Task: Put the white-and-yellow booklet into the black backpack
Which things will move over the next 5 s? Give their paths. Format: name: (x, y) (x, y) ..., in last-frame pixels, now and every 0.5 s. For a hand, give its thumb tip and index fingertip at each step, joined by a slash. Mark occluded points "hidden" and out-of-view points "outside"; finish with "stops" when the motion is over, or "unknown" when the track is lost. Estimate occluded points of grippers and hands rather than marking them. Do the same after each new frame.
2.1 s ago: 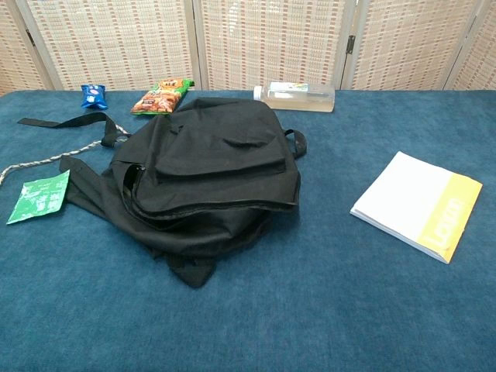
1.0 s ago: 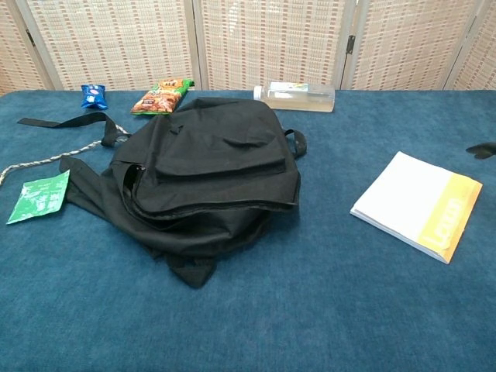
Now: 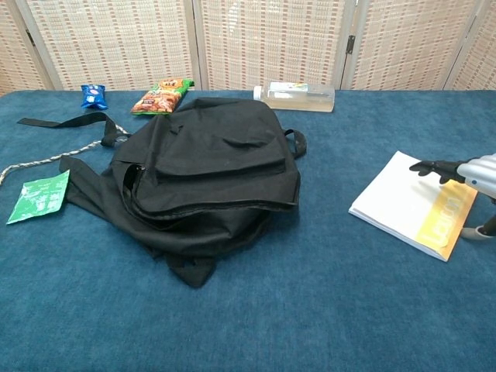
white-and-yellow booklet: (416, 204) (398, 188) (372, 174) (353, 156) (342, 145) (341, 143) (341, 145) (359, 140) (385, 130) (419, 57) (442, 43)
left robot hand: outside outside outside outside outside outside outside outside outside (64, 183)/(101, 134) (133, 212)/(172, 167)
right robot hand: (459, 232)/(410, 168) (437, 210)/(397, 153) (400, 196)/(372, 143) (381, 171)/(355, 128) (369, 155)/(349, 123) (367, 151)/(356, 138) (367, 155)/(362, 145) (386, 140)/(385, 131) (414, 116)/(416, 106) (479, 37)/(491, 24) outside

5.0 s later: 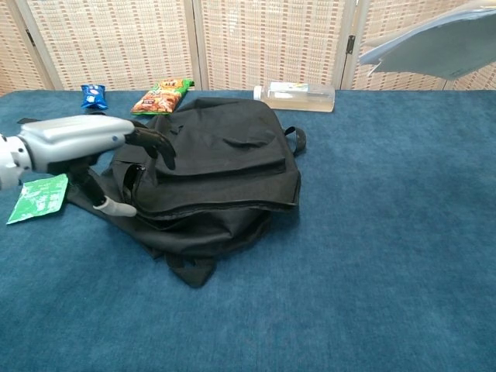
white-and-yellow booklet: (442, 43) (452, 51) (453, 52) (431, 40) (398, 33) (373, 60) (221, 124) (192, 169) (188, 177) (211, 194) (205, 196)
black backpack: (201, 180) (201, 180) (201, 179) (200, 174) (207, 159) (217, 168) (217, 164) (217, 164) (216, 162) (213, 158) (213, 159)
flat green packet: (40, 197) (40, 197) (40, 197) (40, 197) (41, 198) (42, 206) stops
left robot hand: (133, 212)/(172, 167) (160, 217)/(186, 184) (167, 171)/(179, 160) (171, 109)/(179, 97) (195, 53)/(201, 42) (202, 48)/(209, 37) (171, 46)/(179, 36) (167, 46)/(174, 36) (165, 43)/(172, 33) (157, 34)/(164, 25) (160, 36)/(166, 26)
right robot hand: outside outside outside outside outside (484, 35)/(494, 8) (329, 101)/(349, 89) (250, 146)/(250, 129) (225, 153)/(218, 143) (250, 180)/(248, 172) (244, 181)/(242, 174)

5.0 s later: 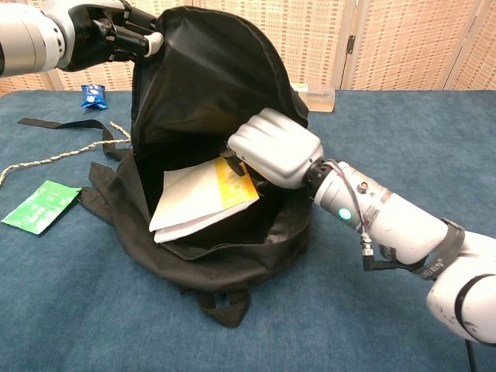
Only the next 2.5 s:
white-and-yellow booklet: (205, 196) (212, 195) (217, 205) (219, 211) stops
black backpack: (213, 159) (214, 163) (215, 171) (216, 186) (217, 198) (217, 198)
left robot hand: (160, 36)/(166, 26) (158, 45)/(166, 36) (155, 62)/(165, 54) (150, 98)/(162, 78) (120, 143)/(143, 85) (60, 126)/(75, 80)
right robot hand: (244, 181)/(242, 174) (255, 187)/(219, 136) (289, 194)/(249, 113) (397, 179)/(357, 87) (494, 147)/(478, 52) outside

